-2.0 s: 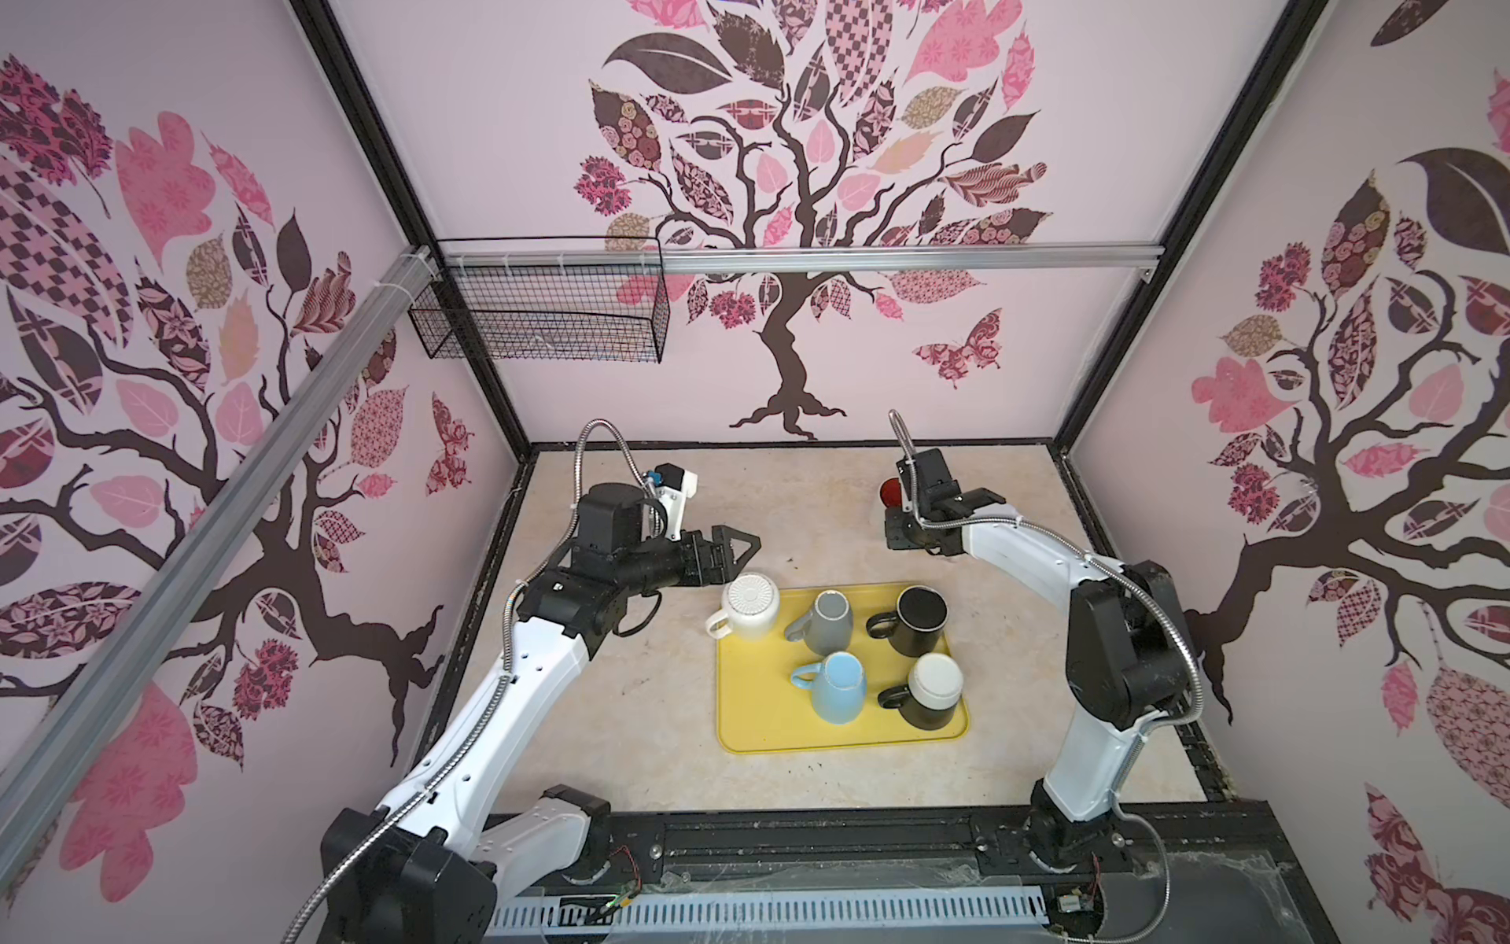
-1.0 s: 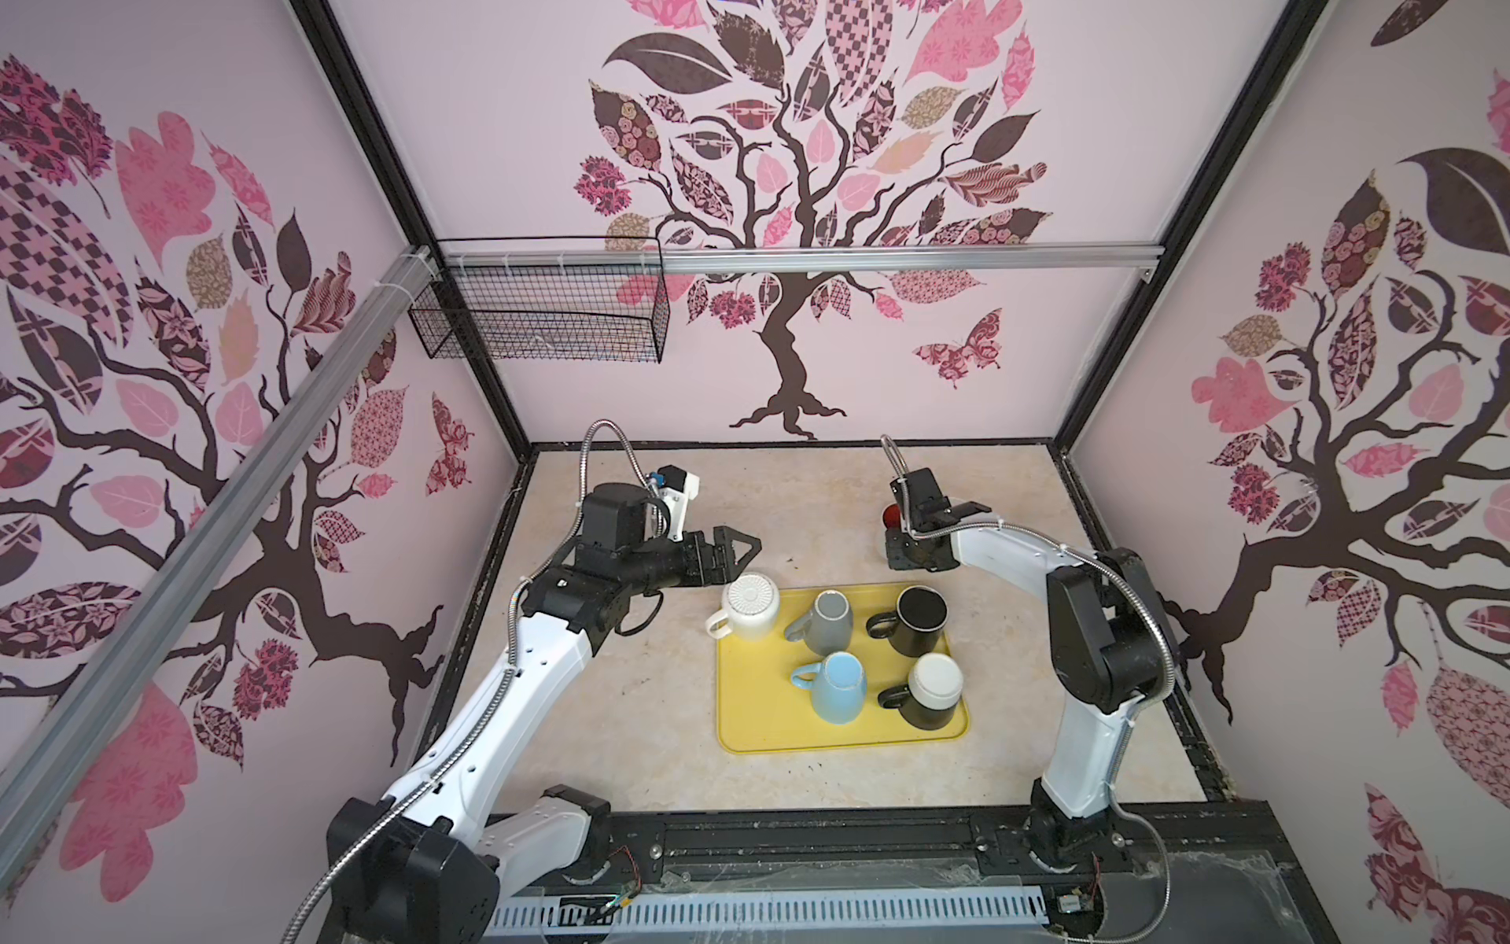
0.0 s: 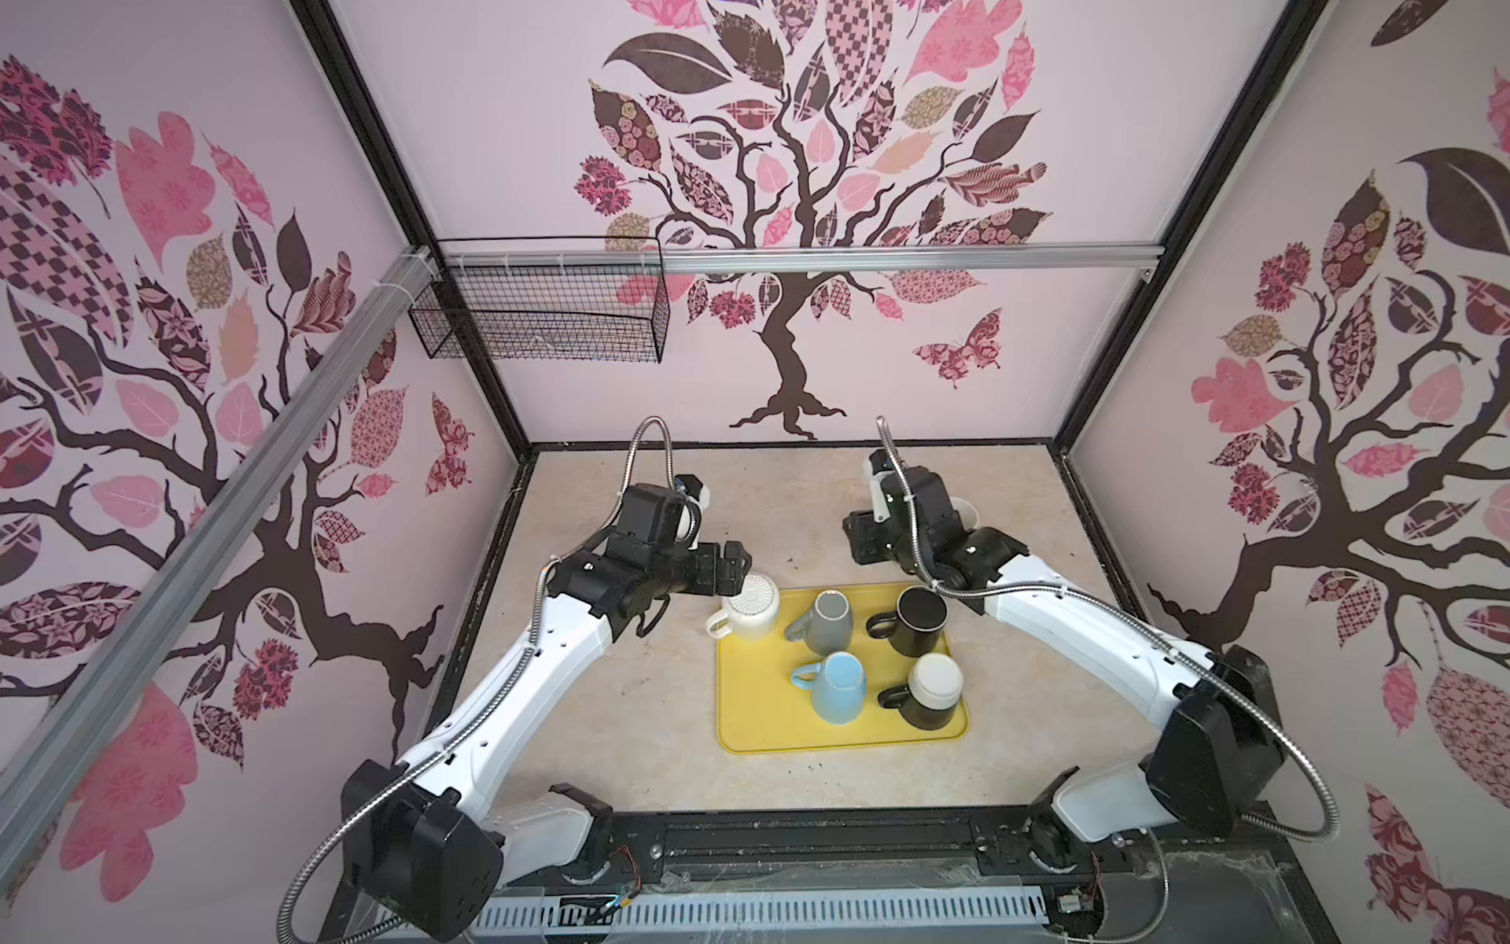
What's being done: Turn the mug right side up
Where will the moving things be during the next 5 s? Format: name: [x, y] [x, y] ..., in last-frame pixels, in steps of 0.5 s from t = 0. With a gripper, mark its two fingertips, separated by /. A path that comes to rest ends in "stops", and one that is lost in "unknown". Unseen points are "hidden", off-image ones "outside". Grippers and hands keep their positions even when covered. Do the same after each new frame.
left gripper: [748, 569]/[750, 555] [710, 609]/[720, 588] [717, 628]/[731, 607] [717, 635]/[731, 616] [719, 636]/[731, 618] [720, 636]/[730, 621] stops
right gripper: [847, 538]/[852, 519] [821, 573]/[828, 557] stops

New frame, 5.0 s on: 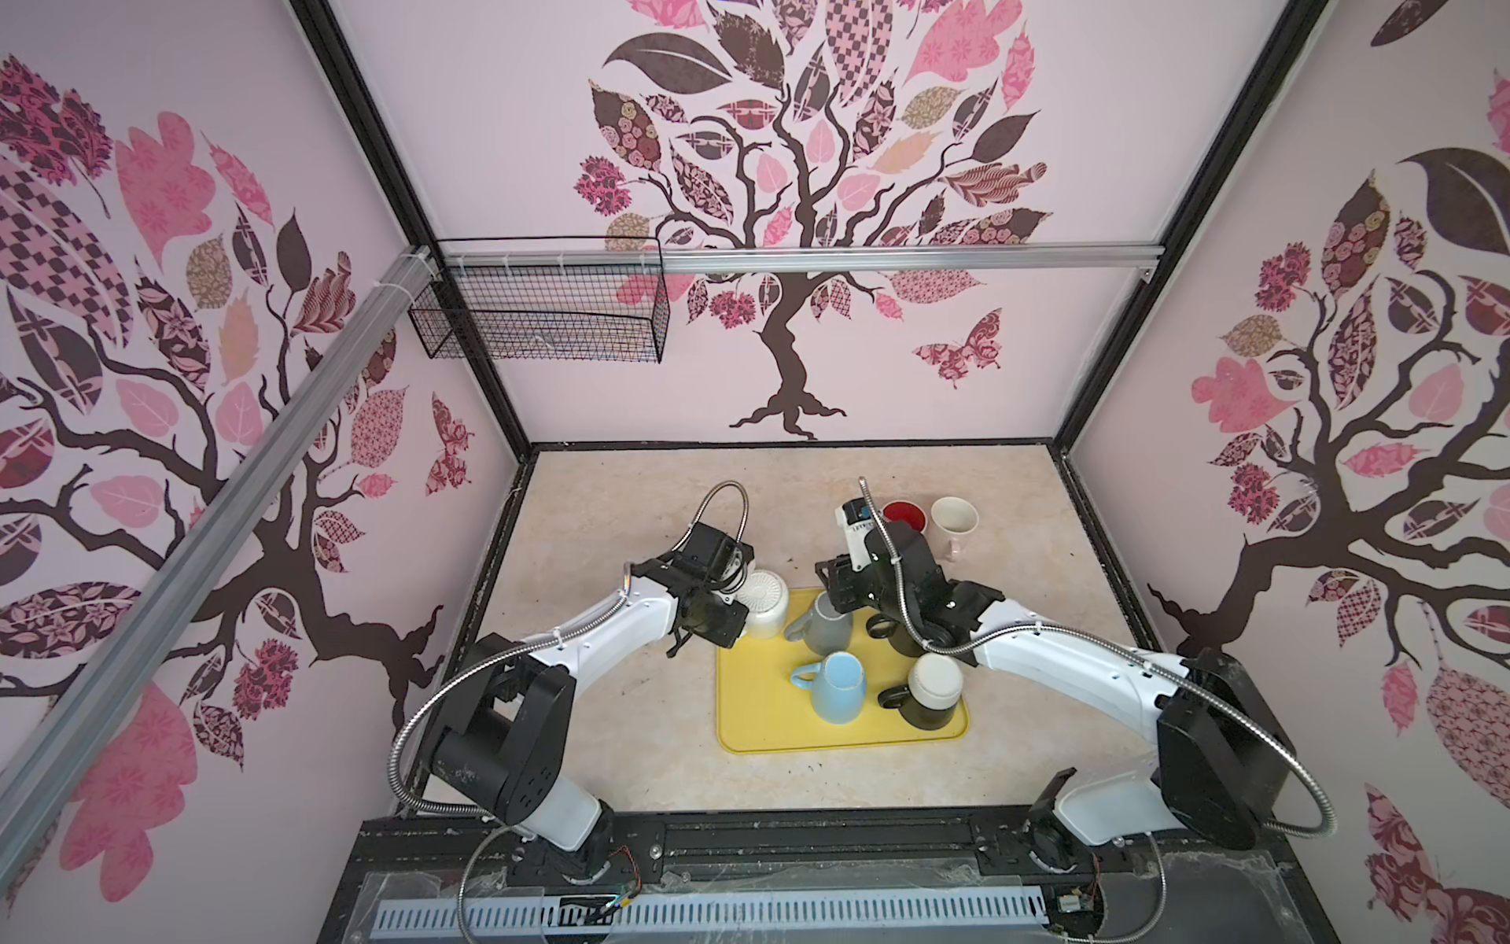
white mug: [760, 604] [758, 600] [751, 602] [735, 575] [747, 538] [764, 515] [776, 500] [800, 503] stops
left gripper: [731, 632]/[736, 623] [731, 632]/[736, 623] [727, 635]/[732, 625] [714, 608]/[718, 598] [729, 570]/[730, 560] [746, 546]/[745, 536] [755, 531]/[753, 522] [775, 535]/[773, 528] [778, 538]/[774, 527] [764, 545]/[761, 533] [747, 554]/[744, 542]
right gripper: [821, 583]/[828, 566] [821, 583]/[828, 566] [821, 583]/[828, 566] [814, 579]/[823, 564] [817, 593]/[825, 579] [811, 597]/[818, 584] [795, 585]/[802, 573] [786, 559]/[793, 545] [782, 549]/[789, 539] [787, 544]/[793, 535] [795, 539]/[799, 531]

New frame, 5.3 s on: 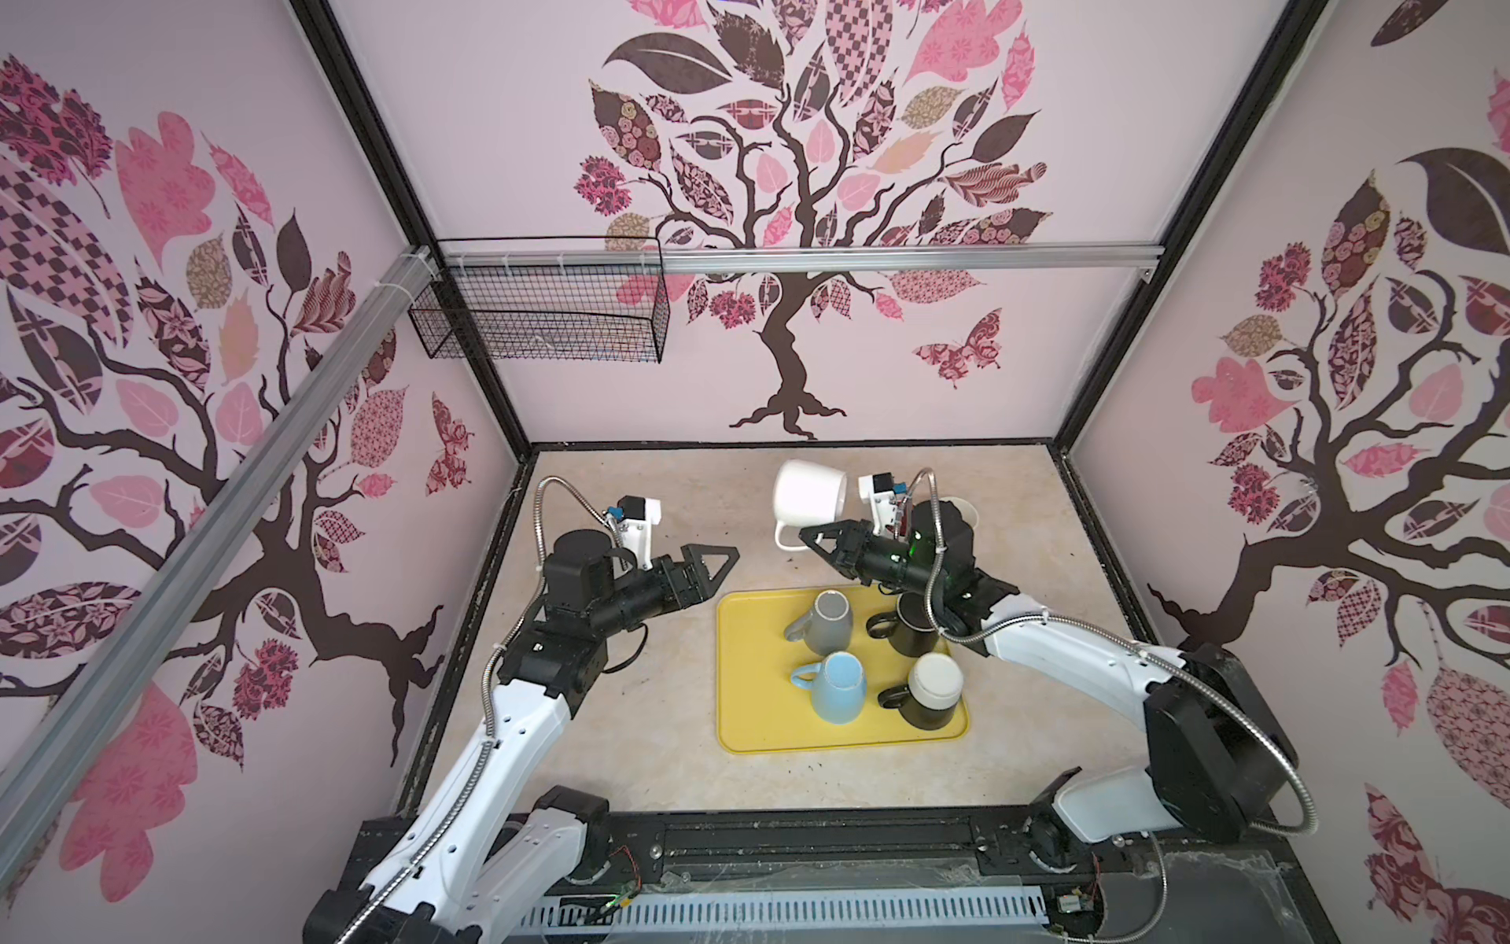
white mug: [809, 498] [838, 481] [838, 481] [842, 503] [850, 521] stops
left gripper: [736, 559]/[734, 548] [755, 576]/[753, 566] [760, 578]/[757, 569] [760, 581]/[757, 571] [760, 581]/[757, 571] [760, 581]/[757, 571] [758, 581]/[756, 571] [756, 581]/[754, 571] [751, 586]/[749, 575] [750, 571]/[748, 561] [754, 549]/[756, 536]
right gripper: [800, 536]/[802, 529] [833, 524]/[835, 517] [842, 524]/[847, 517] [842, 538]/[849, 533] [850, 551]/[857, 546] [854, 557]/[861, 552] [852, 559]/[861, 554] [848, 556]/[861, 550] [848, 560]/[863, 549] [821, 550]/[833, 535] [816, 557]/[828, 540]

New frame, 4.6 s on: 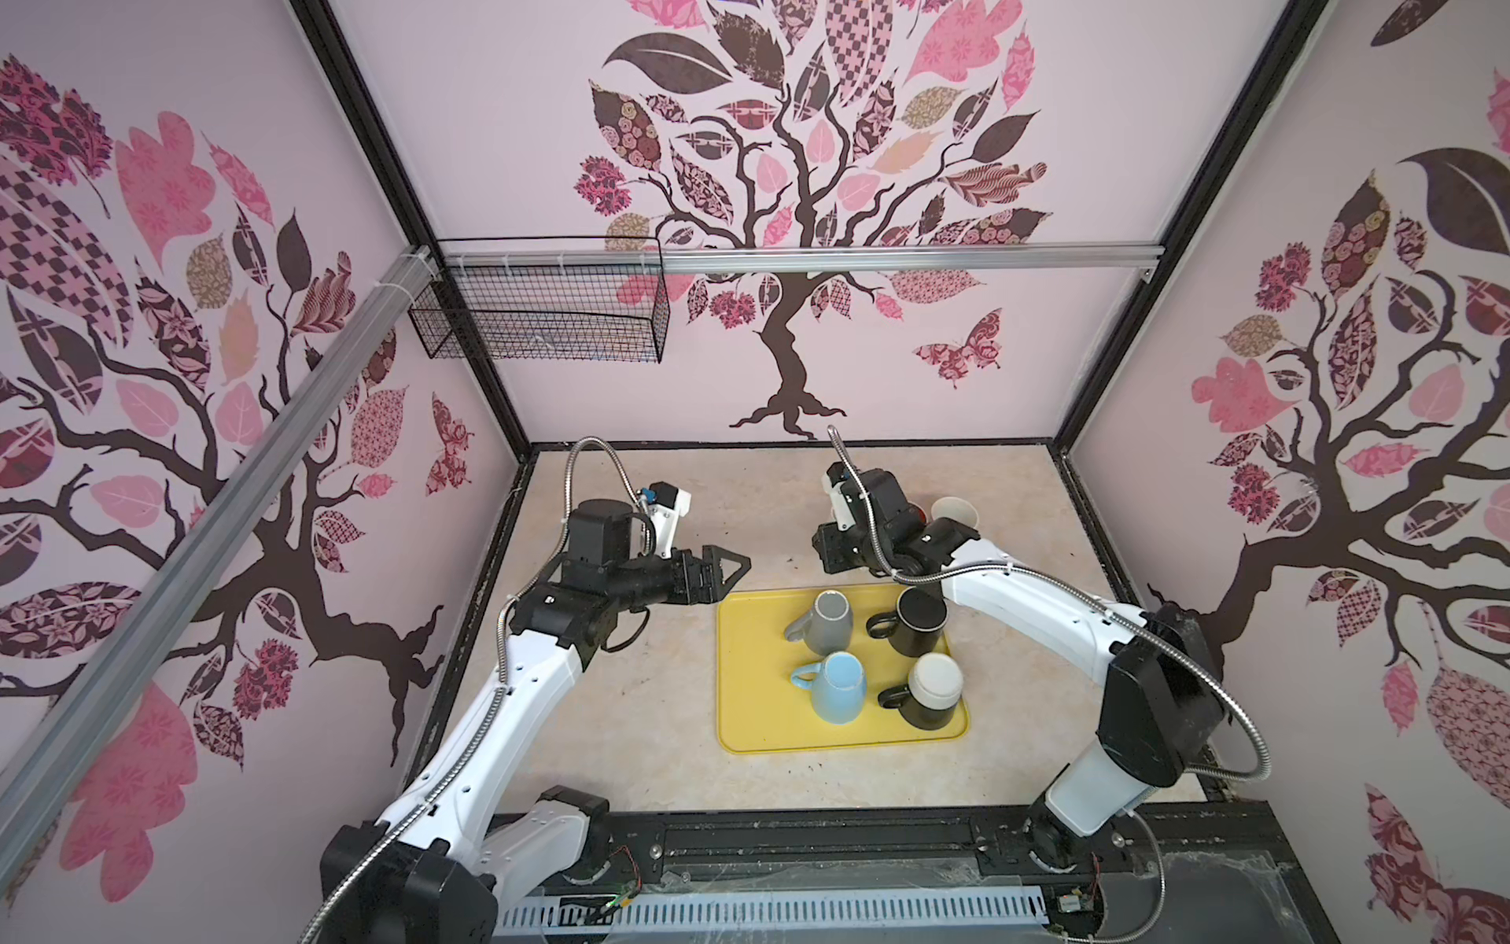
left gripper: [750, 566]/[748, 557] [755, 545]/[757, 531] [770, 589]/[779, 570] [786, 632]/[800, 609] [783, 644]/[800, 621] [790, 680]/[814, 658] [794, 693]/[820, 670] [802, 703]/[828, 680] [811, 712]/[837, 690] stops
right gripper: [814, 548]/[826, 531] [816, 559]/[828, 543] [827, 559]/[840, 544] [838, 559]/[852, 545] [838, 564]/[852, 550] [838, 564]/[852, 550] [841, 562]/[856, 546] [842, 561]/[856, 545] [842, 560]/[856, 545] [846, 559]/[860, 544] [855, 557]/[868, 541]

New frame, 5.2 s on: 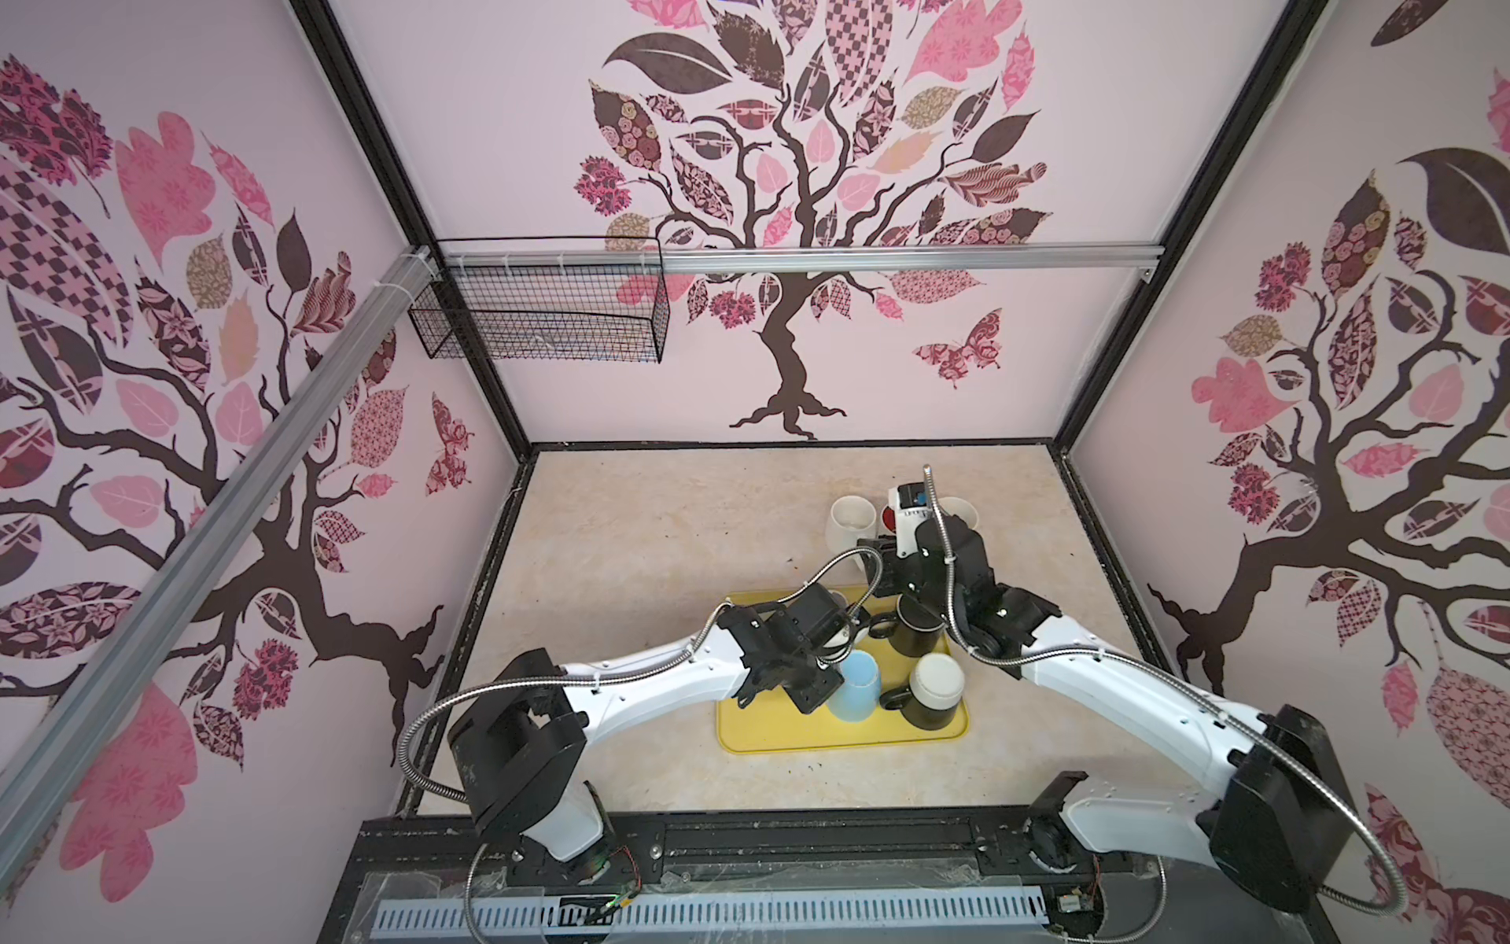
light blue mug: [849, 684] [849, 684] [852, 684] [851, 680] [844, 671] [830, 662] [815, 645] [800, 629] [771, 590] [783, 577] [814, 614]
left gripper: [816, 706]/[833, 689] [819, 703]/[828, 694] [821, 706]/[830, 696] [821, 705]/[830, 696] [818, 703]/[828, 693] [804, 698]/[813, 689] [790, 684]/[799, 676] [777, 671]/[784, 663] [776, 634]/[781, 627] [795, 620]/[798, 613] [830, 654]/[830, 647]
right gripper: [859, 557]/[871, 540] [892, 588]/[901, 571] [897, 607]/[906, 590] [897, 607]/[906, 590] [898, 608]/[907, 591] [902, 615]/[911, 598] [893, 619]/[902, 604] [884, 624]/[894, 610] [869, 627]/[877, 615] stops

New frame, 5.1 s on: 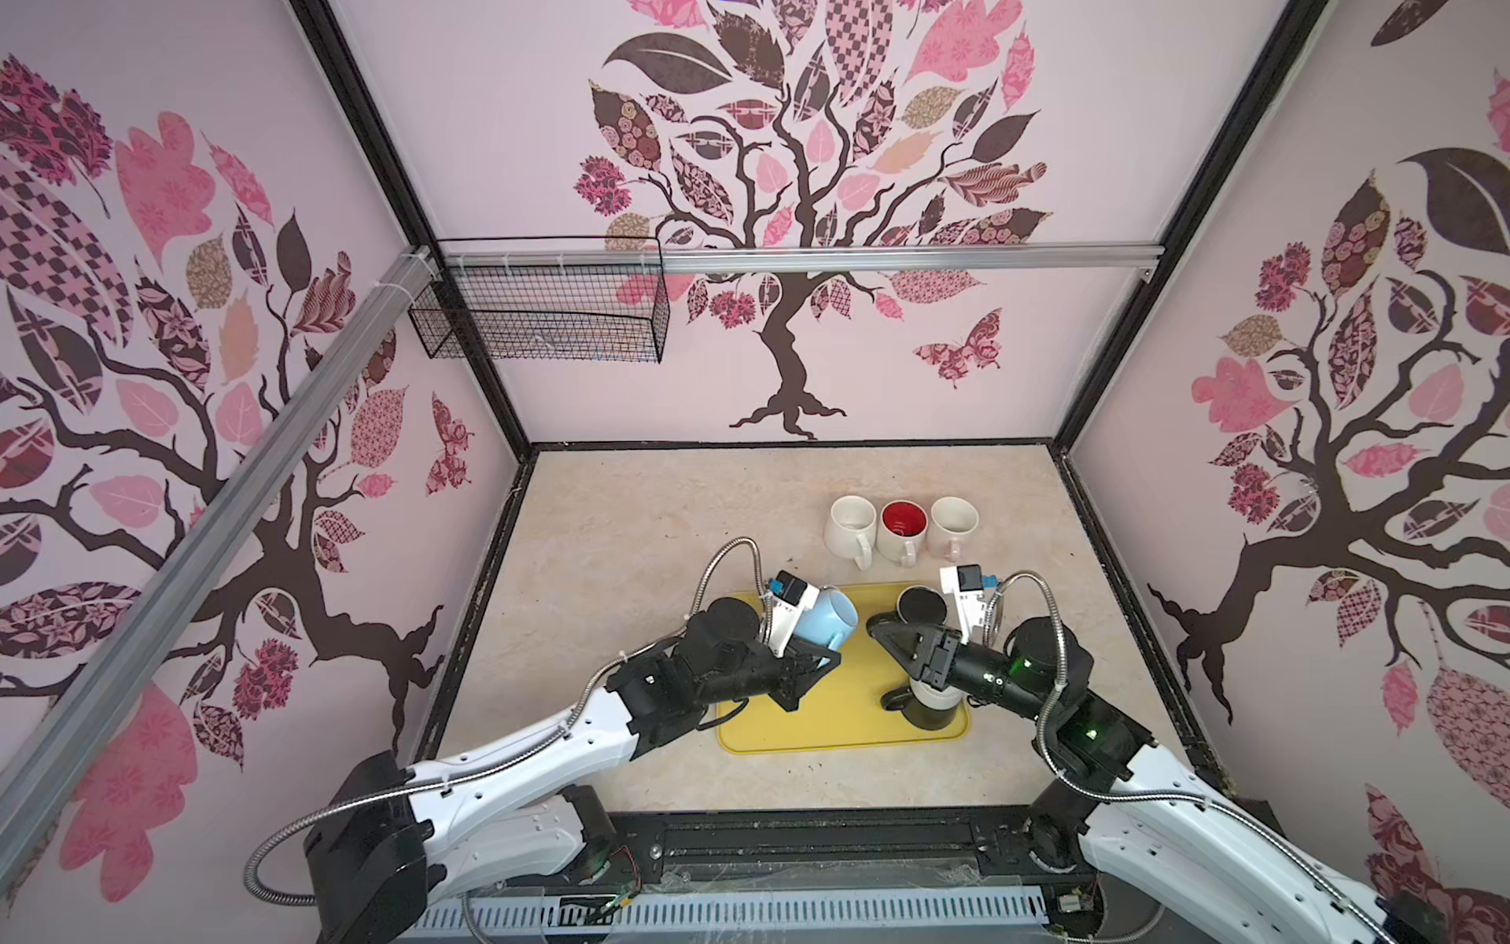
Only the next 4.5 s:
light blue mug: [821, 623] [833, 637] [841, 646] [842, 655] [839, 657] [830, 656] stops
left gripper: [838, 663]/[838, 656] [851, 672]/[849, 665] [859, 680]/[857, 672] [861, 688]/[859, 681] [859, 690]/[856, 683] [854, 692]/[849, 682] [849, 695]/[843, 682] [838, 678]/[834, 666] [800, 660]/[799, 643] [785, 674]/[786, 652]

